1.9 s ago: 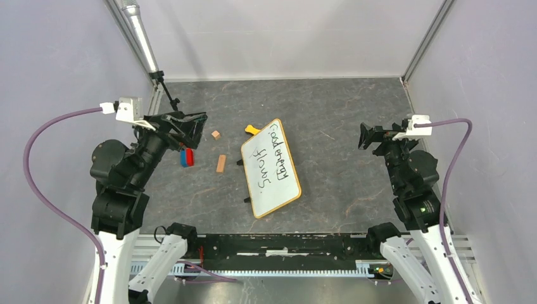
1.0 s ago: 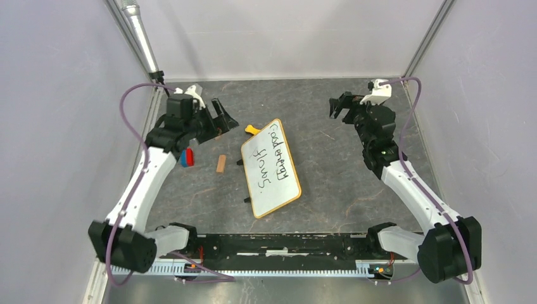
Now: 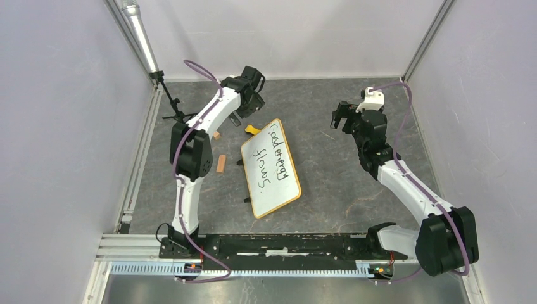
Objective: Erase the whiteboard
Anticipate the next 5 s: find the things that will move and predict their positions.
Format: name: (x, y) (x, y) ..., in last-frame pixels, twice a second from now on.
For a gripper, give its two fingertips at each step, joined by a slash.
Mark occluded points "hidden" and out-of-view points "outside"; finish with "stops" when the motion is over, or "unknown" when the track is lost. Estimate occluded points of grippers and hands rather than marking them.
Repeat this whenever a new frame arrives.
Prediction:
yellow bone-shaped eraser: (253, 130) (253, 130) (254, 124) (247, 113) (227, 139) (219, 183) (218, 197) (220, 197) (226, 191) (250, 167) (268, 168)
robot's left gripper: (240, 123)/(256, 109) (244, 134)/(259, 122) (250, 127)/(255, 124) (241, 109)/(247, 105) (221, 124)/(229, 122) (213, 184)/(220, 182) (209, 196)/(227, 190) (216, 198)/(224, 195) (222, 193)/(228, 191) (251, 166)/(256, 164) (271, 168)/(275, 168)
robot's right gripper: (335, 111)/(360, 114) (337, 112)/(361, 115) (337, 113)/(362, 116) (338, 112)/(363, 116) (337, 114)/(361, 117) (336, 115)/(361, 117) (335, 117)/(359, 118) (327, 118)/(351, 117) (318, 124)/(338, 121) (293, 142)/(305, 138) (289, 160)/(296, 158)

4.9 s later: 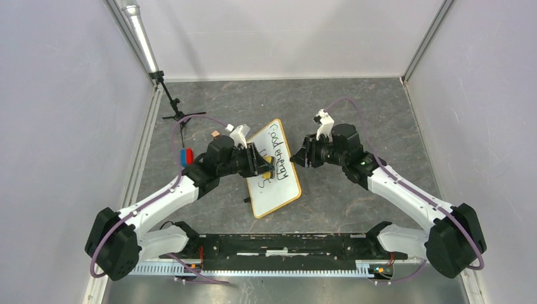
yellow bone-shaped eraser: (268, 167) (274, 173) (275, 176) (274, 176) (273, 176) (273, 177) (260, 178) (264, 186) (253, 189) (264, 190) (259, 178)
robot's left gripper: (269, 168)/(273, 167) (272, 172)/(281, 171) (270, 173)/(279, 173) (269, 176)/(278, 175) (269, 176)/(277, 175) (274, 175)/(280, 174) (253, 178)/(258, 176) (266, 187)/(271, 187) (252, 187)/(258, 185) (262, 191)/(267, 190) (254, 170)/(259, 168)
robot's right gripper: (291, 158)/(298, 156) (290, 162)/(290, 162) (290, 162)/(291, 162) (284, 164)/(293, 162) (288, 168)/(290, 167) (289, 167)/(289, 167) (288, 166)/(289, 166) (288, 166)/(288, 166) stops

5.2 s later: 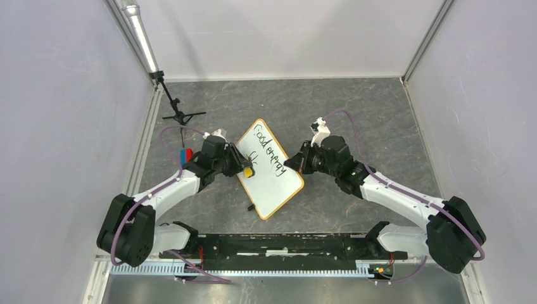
yellow bone-shaped eraser: (248, 167) (265, 155) (244, 157) (260, 146) (247, 153) (272, 141) (259, 151) (269, 153) (276, 166) (268, 164) (277, 172)
robot's left gripper: (246, 167)/(251, 164) (264, 153)/(269, 151) (240, 160)/(244, 157) (262, 143)/(266, 141) (245, 156)/(249, 153) (271, 139)/(276, 137) (260, 150)/(265, 148) (266, 152)/(270, 150) (273, 163)/(279, 162) (265, 162)/(270, 161) (278, 171)/(283, 171)

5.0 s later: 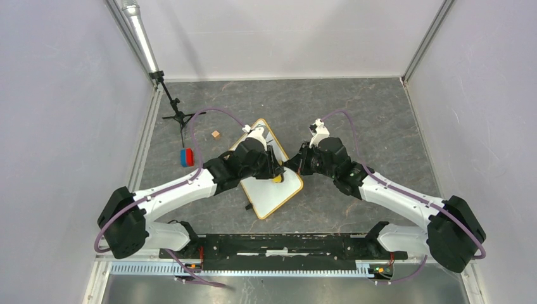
yellow bone-shaped eraser: (278, 172) (273, 175) (279, 180) (268, 177) (272, 174) (261, 140) (260, 135) (260, 130) (252, 142) (256, 122) (248, 123)
robot's left gripper: (278, 171)/(283, 171) (268, 171)/(273, 170) (282, 180)/(288, 180) (265, 175)/(270, 174) (273, 175)/(278, 174) (255, 133)/(259, 131) (268, 140)/(274, 139) (261, 123)/(266, 121) (252, 141)/(256, 139) (258, 119)/(263, 117) (247, 122)/(252, 119)

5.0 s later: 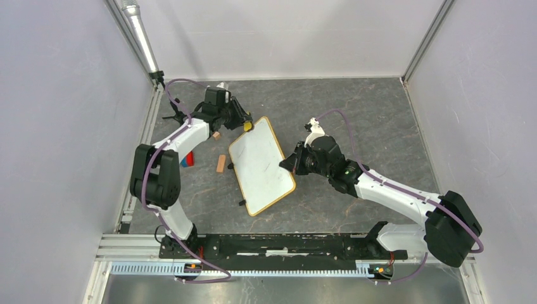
yellow bone-shaped eraser: (248, 123) (252, 120) (261, 122) (262, 135) (271, 141) (260, 124) (247, 144) (271, 168) (273, 181) (276, 184) (248, 188)
robot's left gripper: (247, 122)/(252, 119) (252, 119)/(257, 117) (263, 115)/(269, 113) (258, 130)/(263, 128) (273, 144)/(279, 143) (258, 117)/(263, 115) (244, 142)/(249, 140) (272, 166)/(277, 165) (271, 180)/(277, 179) (277, 177)/(282, 176) (246, 185)/(251, 183)
robot's right gripper: (281, 164)/(282, 164) (281, 164)/(281, 164) (281, 164)/(281, 164) (281, 164)/(281, 164) (281, 164)/(281, 164) (280, 164)/(281, 164) (280, 164)/(280, 164) (280, 165)/(281, 165) (280, 164)/(280, 164) (279, 163)/(280, 163) (270, 166)/(278, 165)

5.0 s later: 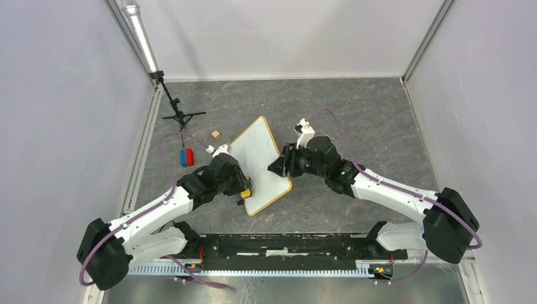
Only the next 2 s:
yellow bone-shaped eraser: (246, 188) (221, 193) (210, 202) stops
robot's left gripper: (244, 185)/(249, 184) (215, 193)/(221, 190) (198, 205)/(216, 190) (197, 150)/(215, 141) (176, 124)/(196, 127)
robot's right gripper: (269, 167)/(278, 165) (269, 168)/(288, 160) (311, 143)/(335, 130) (349, 144)/(378, 133) (380, 145)/(411, 138)

